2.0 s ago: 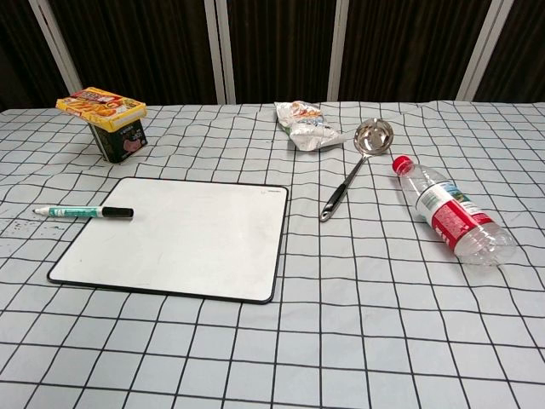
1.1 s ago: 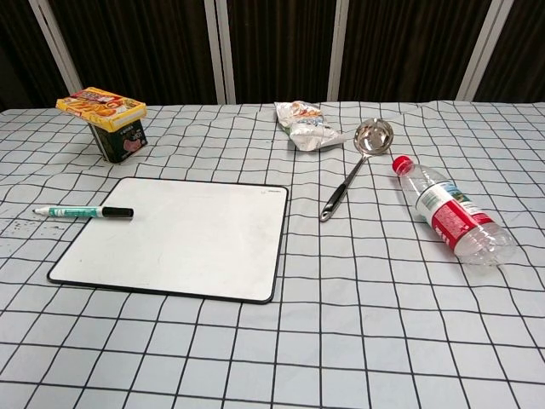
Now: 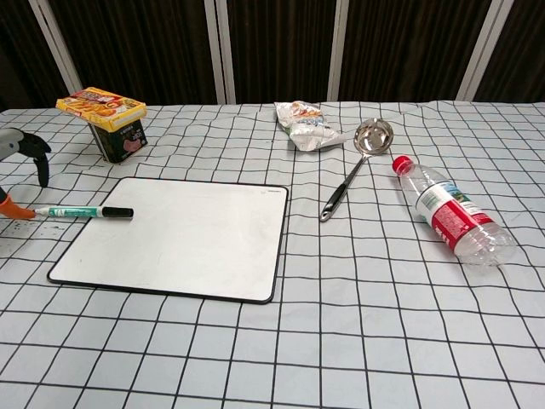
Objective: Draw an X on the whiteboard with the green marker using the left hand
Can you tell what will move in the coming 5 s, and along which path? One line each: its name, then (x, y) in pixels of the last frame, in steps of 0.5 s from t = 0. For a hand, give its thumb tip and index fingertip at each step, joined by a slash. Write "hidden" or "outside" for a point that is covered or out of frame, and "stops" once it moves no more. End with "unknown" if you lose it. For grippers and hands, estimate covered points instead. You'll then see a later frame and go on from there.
green marker with black cap: (84, 212) (84, 212) (89, 209) (92, 203) (114, 178) (168, 156) (193, 158) (211, 166) (226, 175) (241, 189) (248, 200)
robot hand with orange thumb: (33, 215)/(44, 185) (73, 219)/(82, 198) (88, 217)/(95, 200) (93, 209)/(98, 194) (113, 185)/(116, 168) (165, 164)/(168, 146) (191, 167)/(193, 149) (208, 174)/(211, 157) (224, 183)/(226, 166) (238, 197)/(240, 180) (245, 206)/(248, 190)

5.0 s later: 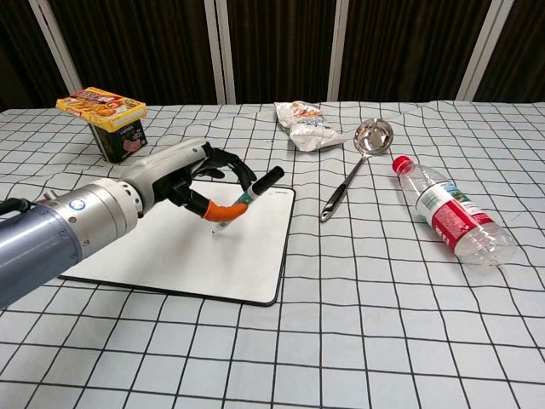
green marker with black cap: (248, 200) (233, 202) (190, 173) (207, 143) (233, 173) (225, 186) (195, 197) (167, 177) (215, 169) (232, 187) (238, 187)
robot hand with orange thumb: (245, 206)/(248, 190) (231, 210)/(234, 194) (188, 180)/(191, 164) (205, 151)/(206, 134) (232, 180)/(233, 164) (223, 193)/(225, 177) (193, 204)/(195, 188) (163, 184)/(164, 167) (213, 176)/(213, 159) (232, 193)/(232, 178) (237, 193)/(237, 178)

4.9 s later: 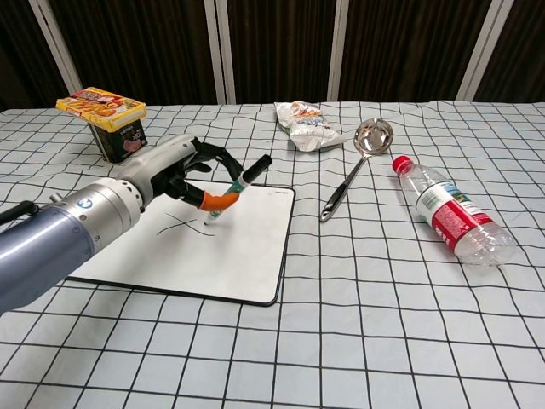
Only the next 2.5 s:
green marker with black cap: (238, 189) (240, 176) (217, 145) (130, 178) (81, 223) (74, 228)
robot hand with orange thumb: (237, 195)/(237, 180) (239, 182)/(239, 167) (214, 154)/(215, 137) (129, 185)/(137, 170) (73, 223)/(81, 206) (58, 227)/(82, 186)

